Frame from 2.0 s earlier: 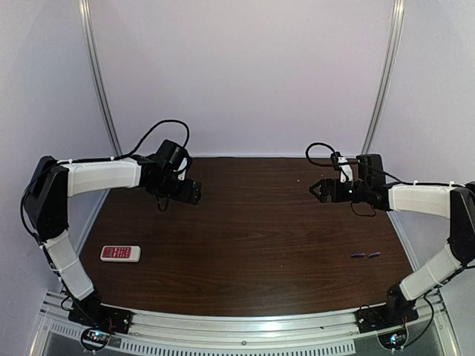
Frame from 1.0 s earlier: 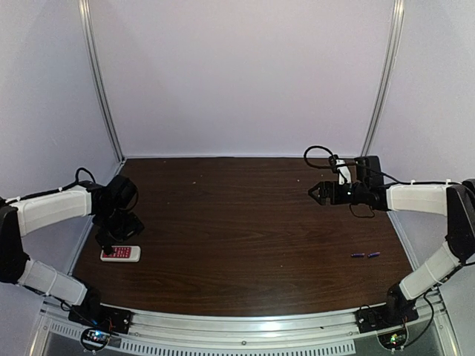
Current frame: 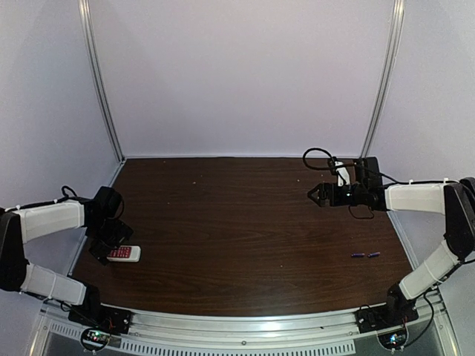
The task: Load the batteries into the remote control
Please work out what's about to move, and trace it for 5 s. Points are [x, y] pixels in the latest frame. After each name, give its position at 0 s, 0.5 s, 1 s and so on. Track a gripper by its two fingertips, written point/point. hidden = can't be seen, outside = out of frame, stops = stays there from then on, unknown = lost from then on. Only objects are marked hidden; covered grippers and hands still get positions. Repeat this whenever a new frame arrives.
white remote control with red keypad: [120, 254] [125, 248] [137, 244] [159, 239] [199, 231] [223, 224] [238, 225] [239, 224] [238, 222] [239, 220] [251, 210]
left gripper: [105, 263]/[131, 234] [111, 250]/[130, 233] [125, 239]/[142, 231] [152, 231]/[167, 226] [208, 222]/[207, 216] [238, 218]/[233, 212] [254, 221]/[248, 214] [256, 221]/[249, 214] [255, 220]/[248, 212] [253, 221]/[246, 211] [249, 234]/[239, 215]
right gripper: [307, 195]/[313, 191] [307, 197]/[313, 193] [307, 198]/[313, 194] [307, 198]/[313, 194] [304, 195]/[310, 192] [280, 199]/[285, 196] [255, 206]/[260, 203] [250, 208]/[255, 205] [251, 211]/[253, 207] [253, 211]/[255, 207] [265, 203]/[266, 200]

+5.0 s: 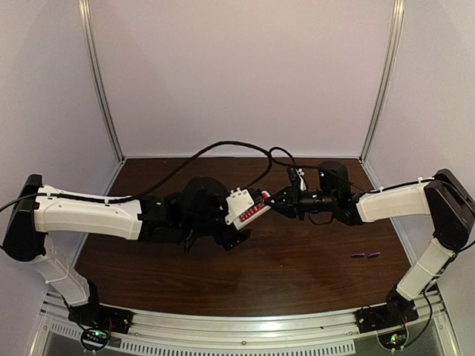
white remote control with red keypad: [251, 210] [252, 209] [252, 207] [255, 207] [255, 199] [254, 191] [256, 188] [260, 192] [260, 192] [260, 184] [264, 186]
white battery cover: hidden hidden hidden hidden hidden [236, 204] [238, 203] [242, 208] [241, 207] [240, 197] [244, 196]
left gripper: [249, 234]/[239, 215] [251, 239]/[238, 211] [249, 226]/[239, 208] [248, 219]/[242, 208] [248, 207]/[243, 200] [247, 199]/[242, 194] [248, 197]/[243, 194] [251, 201]/[246, 198] [250, 201]/[246, 197] [245, 194]/[242, 191] [245, 194]/[243, 192]
right gripper: [265, 203]/[266, 200] [268, 204]/[269, 201] [270, 205]/[268, 199] [277, 203]/[272, 185] [296, 156]/[297, 150] [295, 153]/[299, 148] [282, 181]/[286, 170] [268, 185]/[273, 180] [264, 183]/[268, 181] [264, 176]/[268, 176] [267, 180]/[270, 179]

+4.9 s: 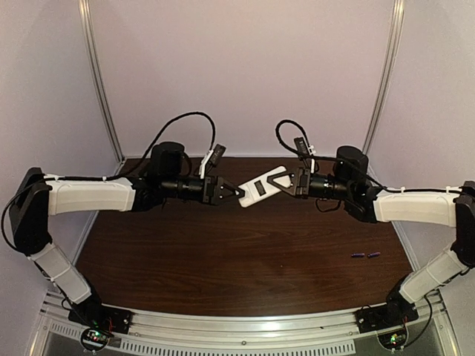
white remote control with red keypad: [263, 186] [264, 187] [265, 188] [265, 188] [266, 188] [267, 188] [271, 191] [284, 191] [283, 197] [282, 198] [281, 202]
white battery cover: [244, 197] [245, 196] [246, 197] [246, 196] [246, 196] [247, 197] [245, 198] [233, 201] [199, 213] [190, 224] [187, 228]
left gripper: [245, 194]/[243, 191] [247, 196]/[245, 194] [250, 195]/[247, 193] [250, 194]/[247, 192] [249, 194]/[247, 192] [249, 196]/[247, 194] [247, 197]/[245, 196] [236, 200]/[234, 199] [199, 216]/[203, 211] [188, 226]/[194, 222] [197, 225]/[207, 217]
right gripper: [266, 179]/[270, 179] [267, 180]/[271, 180] [268, 181]/[272, 181] [268, 181]/[272, 181] [269, 180]/[273, 180] [270, 181]/[274, 181] [273, 185]/[277, 184] [286, 185]/[290, 184] [285, 191]/[289, 191] [284, 192]/[288, 192] [284, 196]/[288, 196]

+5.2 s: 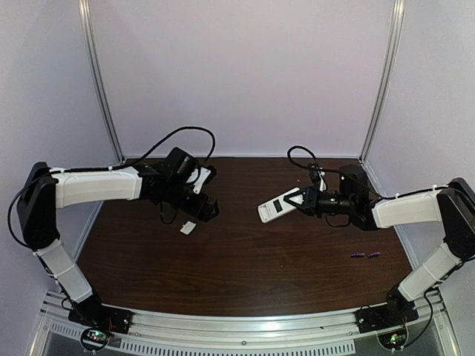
white remote control with red keypad: [281, 205] [271, 213] [261, 219] [258, 222] [258, 224] [255, 228] [250, 233] [246, 240] [242, 246] stops
left gripper: [206, 221]/[218, 210] [243, 219]/[229, 206] [260, 227]/[247, 214] [264, 227]/[250, 216] [262, 235]/[249, 221] [256, 239]/[246, 224] [251, 245]/[242, 230] [247, 250]/[238, 236] [244, 256]/[234, 242] stops
right gripper: [284, 198]/[287, 198] [274, 206]/[277, 206] [264, 212]/[267, 212] [262, 214]/[266, 214] [265, 212]/[267, 209] [282, 206]/[282, 201] [304, 216]/[307, 213] [332, 228]/[327, 225] [360, 240]/[346, 236] [389, 257]/[360, 241] [396, 261]/[366, 239]

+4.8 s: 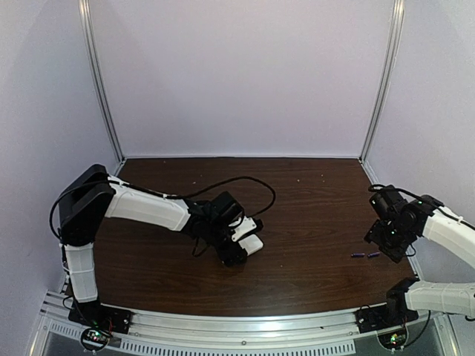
purple battery: [374, 254] [374, 254] [374, 254] [374, 254] [374, 253] [373, 231] [327, 214] [275, 238] [260, 262] stops
left gripper: [246, 257]/[234, 243] [247, 256]/[235, 243] [247, 256]/[235, 243] [247, 256]/[235, 243] [246, 256]/[234, 243] [243, 252]/[233, 239] [238, 232]/[234, 218] [217, 230]/[215, 216] [209, 222]/[206, 207] stops
right gripper: [396, 262]/[365, 240] [394, 260]/[368, 237] [385, 257]/[364, 237] [381, 260]/[367, 248] [376, 256]/[371, 250] [375, 232]/[370, 228] [329, 214]/[324, 211] [277, 238]/[272, 237] [262, 262]/[256, 261] [266, 263]/[257, 262] [301, 247]/[292, 241]

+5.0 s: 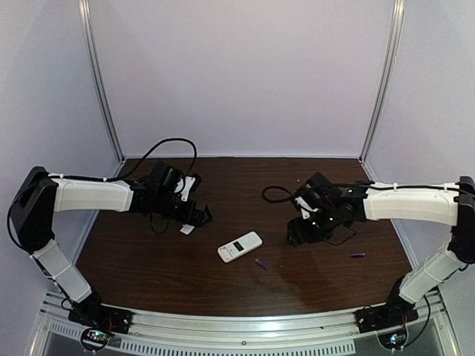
purple battery: [358, 255] [358, 255] [358, 255] [358, 255] [352, 251] [315, 247] [273, 245] [262, 239] [259, 222] [252, 212] [243, 215]
left gripper: [211, 220]/[206, 205] [214, 217]/[208, 203] [214, 217]/[208, 203] [214, 218]/[208, 205] [215, 221]/[208, 207] [217, 235]/[212, 225] [220, 249]/[216, 245] [224, 250]/[221, 246] [225, 243]/[222, 239] [226, 227]/[224, 224] [228, 213]/[226, 209]
right gripper: [296, 245]/[288, 240] [380, 262]/[350, 245] [375, 265]/[353, 251] [361, 258]/[355, 252] [355, 252]/[349, 248] [317, 248]/[313, 244] [274, 247]/[271, 244] [263, 241]/[260, 238] [260, 224]/[258, 220] [252, 214]/[251, 210] [243, 217]/[242, 214]

